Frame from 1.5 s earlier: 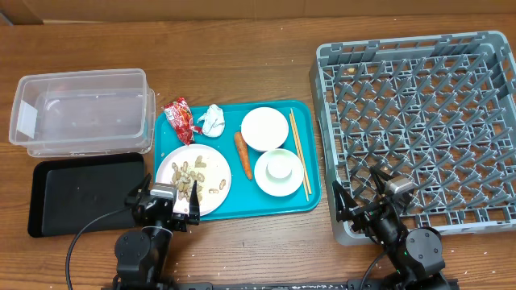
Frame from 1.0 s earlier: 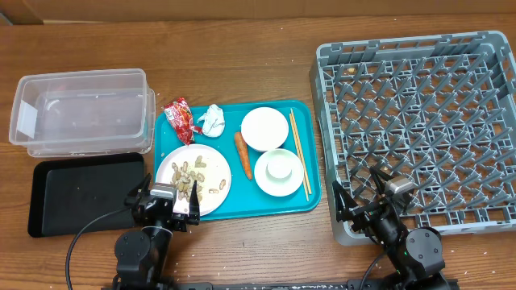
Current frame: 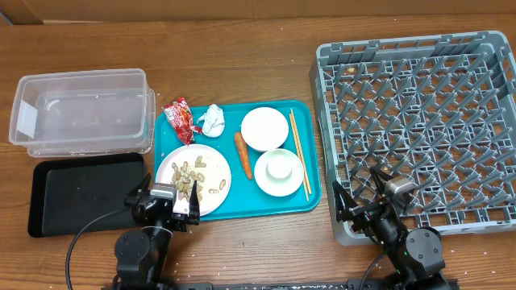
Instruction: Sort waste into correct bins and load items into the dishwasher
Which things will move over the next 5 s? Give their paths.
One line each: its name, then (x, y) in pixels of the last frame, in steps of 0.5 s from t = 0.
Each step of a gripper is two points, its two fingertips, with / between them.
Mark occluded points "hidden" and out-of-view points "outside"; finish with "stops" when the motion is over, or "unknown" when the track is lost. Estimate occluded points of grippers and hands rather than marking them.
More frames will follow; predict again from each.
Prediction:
small white cup: (279, 167) (279, 167) (279, 167) hidden hidden hidden hidden hidden (290, 135) hidden (353, 160)
robot's left gripper: (152, 175)/(195, 182) (164, 172)/(205, 184) (146, 163)/(195, 176) (148, 135)/(196, 140) (152, 141)/(199, 144) (130, 148)/(183, 150) stops
robot's right gripper: (335, 183)/(371, 168) (335, 182)/(371, 167) (363, 180)/(407, 168) (324, 157)/(364, 148) (259, 183)/(299, 172) (260, 166)/(297, 160) (269, 167)/(301, 165) (273, 171)/(298, 170) (318, 142)/(346, 143) (366, 138)/(393, 146) (346, 147)/(381, 154)

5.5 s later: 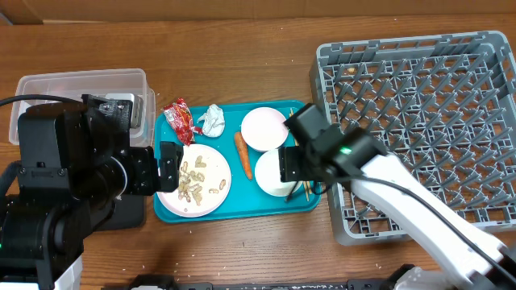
white bowl: (279, 172) (277, 172) (285, 167) (398, 81) (435, 82) (431, 88) (410, 88) (422, 81) (416, 89) hidden (384, 111)
robot's right gripper: (285, 169)/(311, 166) (297, 178)/(304, 178) (316, 167)/(316, 167) (435, 108)/(435, 108) (445, 99)/(446, 99) (443, 101)/(443, 101) (424, 96)/(424, 96) (435, 87)/(435, 87) (422, 96)/(427, 94) (326, 94)/(354, 86) (276, 128)/(294, 129)

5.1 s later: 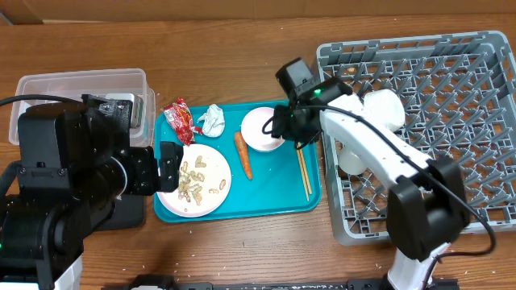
pale pink bowl: (264, 129) (264, 129) (264, 135) (344, 117) (424, 99) (447, 94) (417, 107) (412, 114) stops
orange carrot: (243, 155) (243, 155) (235, 160) stops
robot's right gripper: (277, 135)/(294, 137) (280, 138)/(290, 140) (290, 139)/(290, 139) (422, 92)/(422, 92) (474, 97)/(475, 97) (453, 103)/(454, 103) (407, 110)/(428, 106) (284, 122)/(299, 120) (294, 160)/(304, 159) (291, 170)/(300, 169) (301, 159)/(306, 158)

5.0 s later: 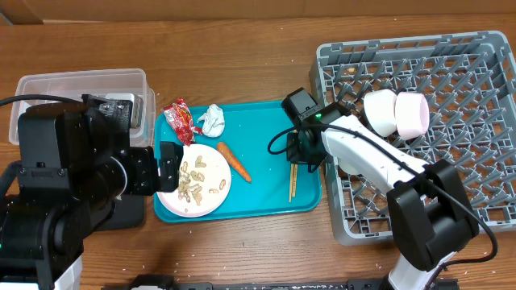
wooden chopstick: (297, 152) (297, 152) (301, 159) (318, 110) (339, 101) (340, 111) stops
wooden chopstick: (293, 158) (293, 158) (293, 158) (293, 158) (293, 158) (293, 158) (292, 157) (291, 126) (334, 85) (336, 94) (332, 109)
robot's left gripper: (129, 148)/(182, 150) (129, 148)/(182, 150) (129, 148)/(182, 150) (129, 148)/(182, 150) (129, 148)/(182, 150) (129, 148)/(182, 150) (129, 148)/(182, 150) (129, 148)/(182, 150) (129, 148)/(182, 150) (129, 148)/(182, 150) (128, 137)/(181, 140)
robot's right gripper: (301, 159)/(306, 159) (300, 162)/(304, 163) (302, 166)/(303, 166) (307, 120)/(307, 120) (342, 105)/(347, 105) (290, 133)/(303, 130) (294, 166)/(301, 166) (294, 153)/(294, 153) (352, 82)/(353, 82) (335, 101)/(347, 99) (382, 116)/(439, 111)

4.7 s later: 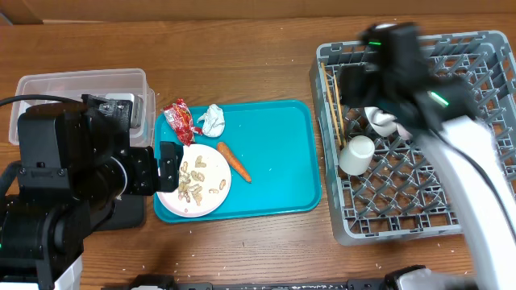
crumpled white napkin: (212, 121) (212, 121) (212, 121) (212, 121) (210, 125) hidden hidden hidden (112, 114) stops
red snack wrapper: (181, 121) (181, 121) (181, 121) (181, 121) (177, 124) (174, 126) (174, 126) (174, 126) (168, 126) (136, 128) (109, 130)
robot's left gripper: (129, 148)/(182, 150) (129, 136)/(182, 138) (170, 121)/(213, 120) (200, 124)/(228, 121) (211, 125)/(212, 125) (167, 98)/(168, 98) (116, 111)/(138, 103) (169, 117)/(195, 112) (182, 127)/(189, 126) (169, 95)/(169, 95) (124, 104)/(144, 96)
robot's right gripper: (344, 84)/(378, 81) (383, 123)/(440, 119) (377, 119)/(433, 115) (364, 111)/(416, 107) (351, 105)/(401, 102) (393, 134)/(451, 128) (398, 139)/(457, 133) (398, 148)/(456, 143) (398, 150)/(456, 144) (397, 152)/(456, 147) (397, 156)/(455, 150)

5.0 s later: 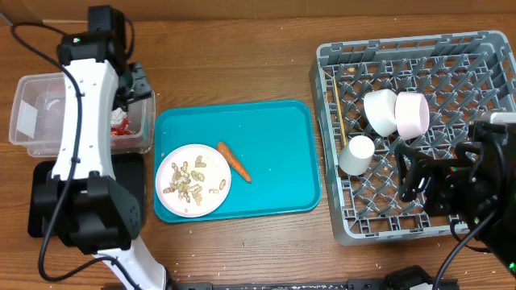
orange carrot: (234, 162) (234, 162) (234, 162) (235, 162) (237, 161) (234, 162) (232, 163) (237, 157) (224, 162) (179, 185) (134, 208)
robot's left gripper: (124, 104)/(144, 96) (216, 140)/(238, 135) (233, 165)/(248, 157) (225, 161)/(239, 153) (225, 160)/(238, 153) (226, 146)/(245, 138) (223, 151)/(240, 145) (236, 146)/(244, 144) (218, 129)/(227, 127) (124, 166)/(133, 161) (82, 208)/(100, 185)
robot's right gripper: (397, 156)/(455, 150) (397, 162)/(455, 156) (397, 163)/(455, 158) (397, 168)/(455, 163) (397, 172)/(455, 167) (397, 173)/(455, 168) (397, 176)/(455, 171) stops

